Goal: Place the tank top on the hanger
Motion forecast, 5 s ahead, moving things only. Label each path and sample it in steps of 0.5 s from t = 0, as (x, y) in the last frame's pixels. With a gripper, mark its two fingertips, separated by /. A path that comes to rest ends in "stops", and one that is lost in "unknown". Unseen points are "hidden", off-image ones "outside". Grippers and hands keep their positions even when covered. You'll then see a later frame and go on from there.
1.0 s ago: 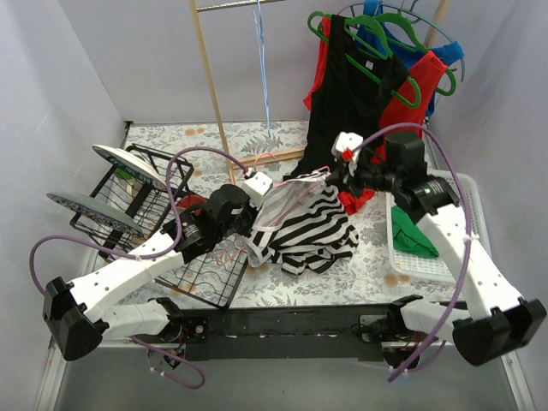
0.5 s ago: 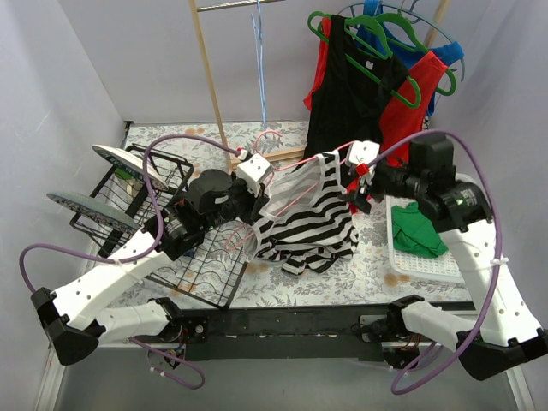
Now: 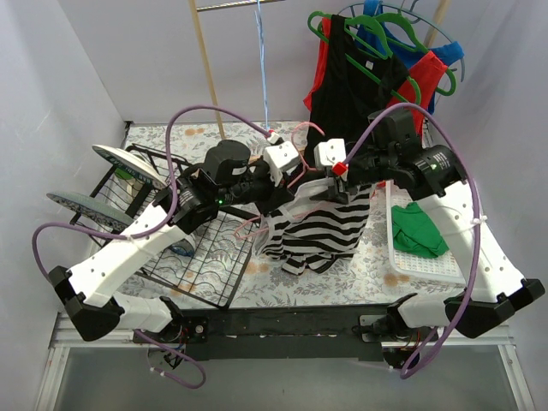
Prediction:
black and white striped tank top: (313, 225) (324, 232) (329, 236) (327, 236) (310, 224) (303, 187) (309, 145) (313, 132) (313, 125) (311, 121) (309, 120)
pink wire hanger: (306, 187) (330, 203) (341, 207) (338, 208) (310, 185) (287, 137) (292, 81) (305, 64) (307, 57) (308, 52) (310, 50)
robot's left gripper: (294, 196)/(295, 198) (283, 196)/(298, 223) (280, 205)/(293, 236) (287, 234)/(287, 236) (270, 221)/(271, 223) (265, 174)/(267, 175) (283, 119)/(285, 119) (296, 107)/(299, 107) (301, 101)/(303, 101) (303, 88)/(305, 88) (306, 96)/(308, 96)
robot's right gripper: (310, 197)/(307, 174) (319, 195)/(319, 195) (330, 199)/(330, 199) (329, 200)/(329, 200) (338, 182)/(351, 150) (363, 161)/(392, 139) (360, 190)/(385, 175) (355, 197)/(377, 181) (352, 202)/(373, 185) stops

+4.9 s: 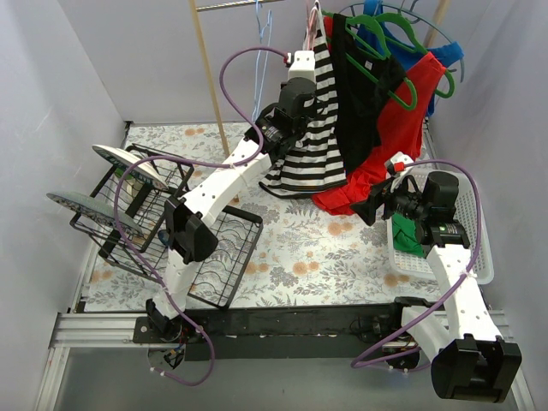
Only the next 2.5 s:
pink wire hanger: (309, 51) (314, 48) (324, 45) (317, 46) (316, 54) (315, 57)
robot's left gripper: (306, 96)/(308, 96) (312, 99)/(314, 99) (328, 108)/(346, 111) (322, 102)/(358, 108) (303, 104)/(340, 114) (252, 152)/(285, 166)
robot's right gripper: (351, 203)/(371, 187) (350, 204)/(370, 187) (351, 204)/(370, 187) (354, 204)/(374, 186) (368, 197)/(393, 177) (402, 165)/(439, 157)

